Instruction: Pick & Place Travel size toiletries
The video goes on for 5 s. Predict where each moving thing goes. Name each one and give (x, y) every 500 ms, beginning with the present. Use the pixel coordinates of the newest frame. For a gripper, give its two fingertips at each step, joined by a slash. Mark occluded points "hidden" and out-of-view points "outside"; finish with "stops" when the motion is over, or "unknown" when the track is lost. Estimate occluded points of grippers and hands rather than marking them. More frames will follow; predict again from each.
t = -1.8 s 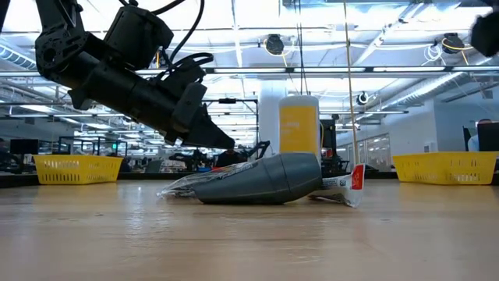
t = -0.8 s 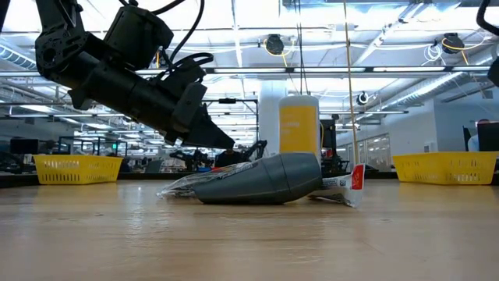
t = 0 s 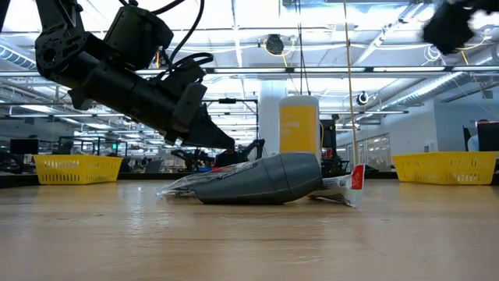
red and white toothpaste packet: (336, 187) (336, 187) (336, 187) (335, 187) (344, 187) (367, 186) (384, 185) (393, 161) (408, 143) hidden hidden
robot's right gripper: (465, 9)/(423, 48) (361, 84)/(352, 94) (333, 137)/(323, 139) (334, 159)/(322, 167) (321, 206)/(315, 201) (353, 179)/(350, 174) (363, 214)/(362, 207) (371, 195)/(371, 192) (400, 150)/(402, 147) (424, 170)/(427, 168) (424, 173)/(433, 165)

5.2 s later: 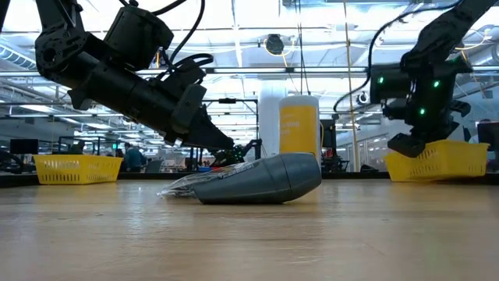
grey tapered bottle: (261, 180) (261, 180) (261, 180) (261, 180) (261, 180) (261, 180) (256, 175) (242, 161) (229, 148) hidden hidden
yellow plastic basket: (437, 162) (437, 168) (445, 168) stops
robot's left gripper: (233, 146)/(234, 145) (233, 146)/(234, 145) (233, 146)/(234, 145) (233, 145)/(234, 145) (246, 117)/(246, 117) (248, 15)/(245, 12) (256, 115)/(250, 103) (277, 178)/(284, 187) (264, 163)/(267, 165) (70, 119)/(52, 122) outside
robot's right gripper: (420, 168)/(431, 159) (399, 151)/(410, 149) (386, 169)/(390, 168) (352, 128)/(353, 128) (337, 88)/(336, 88) (356, 136)/(354, 136) (346, 142)/(344, 142) (346, 143)/(344, 143) (346, 144)/(344, 144) (331, 136)/(330, 136) (310, 128)/(310, 128)

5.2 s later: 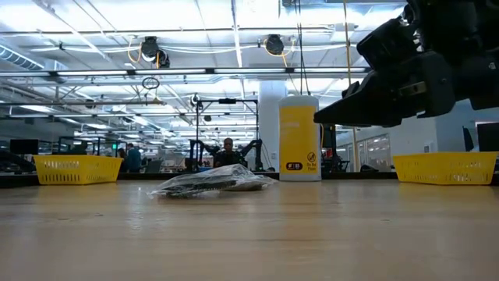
black disc in clear plastic bag: (200, 183) (200, 183) (200, 183) (200, 183) (201, 182) (202, 182) (194, 180) (178, 135) (125, 109) (91, 119) (83, 136)
robot's left gripper: outside outside outside (87, 59)/(100, 39) (215, 126)/(217, 132) (229, 168)/(232, 189) (217, 167)/(219, 177) (206, 100)/(206, 101) (142, 86)/(142, 86) (108, 100)/(108, 100) (96, 118)/(96, 118)
robot's right gripper: (311, 127)/(310, 128) (312, 134)/(312, 134) (313, 136)/(312, 136) (313, 136)/(312, 137) (314, 138)/(313, 139) stops

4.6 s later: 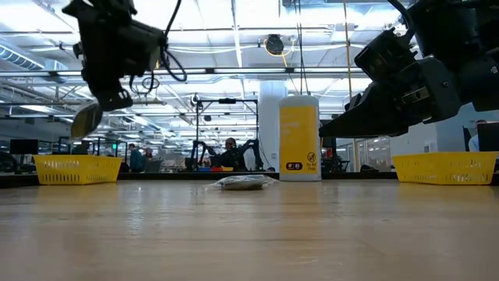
black disc in clear plastic bag: (87, 122) (83, 140) (88, 146) (93, 154) (92, 159) (87, 163) stops
robot's left gripper: (103, 103)/(103, 103) (98, 121)/(98, 121) (100, 131)/(101, 132) (103, 130)/(104, 131) (85, 139)/(94, 144) (68, 126)/(77, 132) (78, 149)/(79, 149) (78, 160)/(78, 160) (123, 136)/(125, 136) (203, 94)/(204, 93) (252, 120)/(252, 119)

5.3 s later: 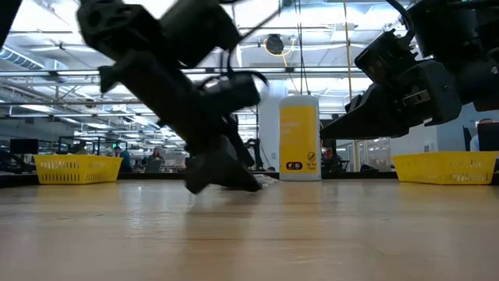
black disc in clear plastic bag: (243, 183) (243, 183) (233, 183) (236, 176) (260, 157) (280, 145) (297, 141) (313, 138) (315, 135) (272, 140) (154, 104)
robot's left gripper: (254, 164)/(258, 186) (239, 172)/(243, 189) (218, 188)/(219, 188) (232, 153)/(232, 153) (253, 98)/(253, 98) (267, 81)/(267, 81) (258, 93)/(261, 91) (310, 96)/(323, 67) (313, 127)/(320, 117) (297, 129)/(299, 127) (155, 91)/(158, 92)
robot's right gripper: (316, 145)/(315, 145) (316, 145)/(315, 145) (316, 145)/(315, 145) (316, 145)/(315, 145) (319, 147)/(314, 144) (308, 143)/(284, 148) (317, 148)/(315, 150) (342, 124)/(341, 125) (330, 114)/(329, 114) (315, 95)/(311, 100) (334, 84)/(328, 90)

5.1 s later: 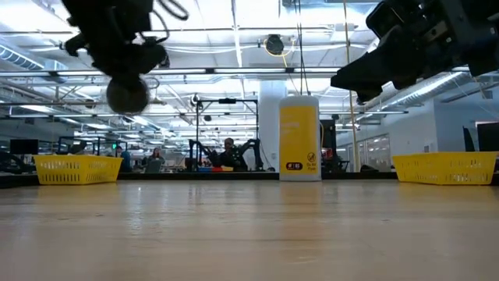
black disc in clear plastic bag: (128, 95) (93, 124) (91, 147) (90, 155) (86, 158) (84, 159) (83, 158) (81, 160) (79, 164) stops
robot's left gripper: (135, 90)/(138, 92) (94, 116)/(98, 117) (94, 141)/(97, 141) (98, 142)/(102, 142) (96, 143)/(100, 143) (95, 153)/(99, 153) (84, 151)/(108, 151) (87, 136)/(106, 138) (84, 150)/(86, 150) (89, 157)/(90, 157) (130, 124)/(130, 124)

